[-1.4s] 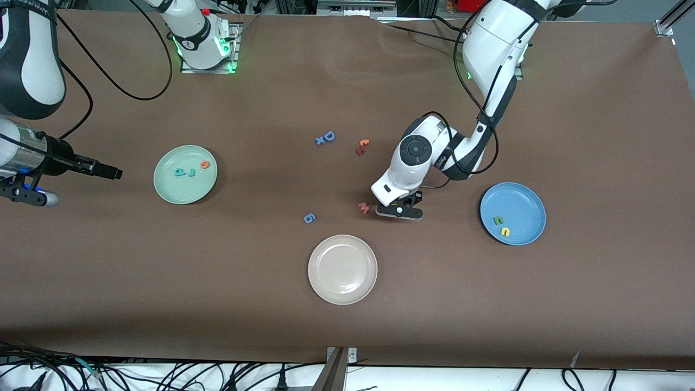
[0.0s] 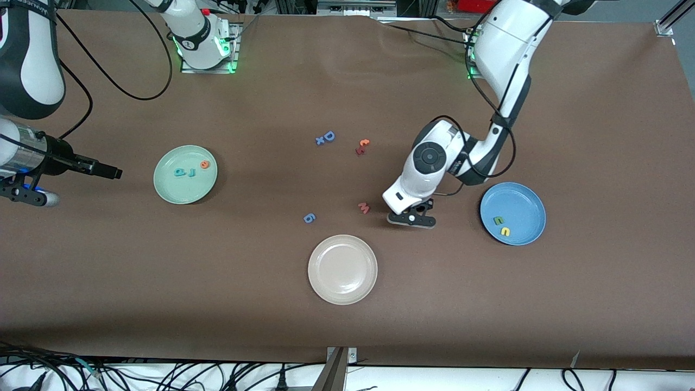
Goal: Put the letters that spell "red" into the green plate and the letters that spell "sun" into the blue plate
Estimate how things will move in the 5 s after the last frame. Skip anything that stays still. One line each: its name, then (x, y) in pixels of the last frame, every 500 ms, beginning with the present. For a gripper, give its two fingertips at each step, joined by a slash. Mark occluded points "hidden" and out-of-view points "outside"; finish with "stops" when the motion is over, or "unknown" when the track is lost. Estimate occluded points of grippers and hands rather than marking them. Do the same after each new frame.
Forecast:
robot's left gripper: (402, 210)/(408, 211) (440, 212)/(447, 213) (482, 220)/(490, 222) (513, 223)/(521, 225) (516, 222)/(538, 230) (536, 233)/(571, 243) (563, 226)/(603, 236) (576, 214)/(619, 220) (576, 190)/(621, 195) (581, 162)/(625, 166) (580, 160)/(623, 161)

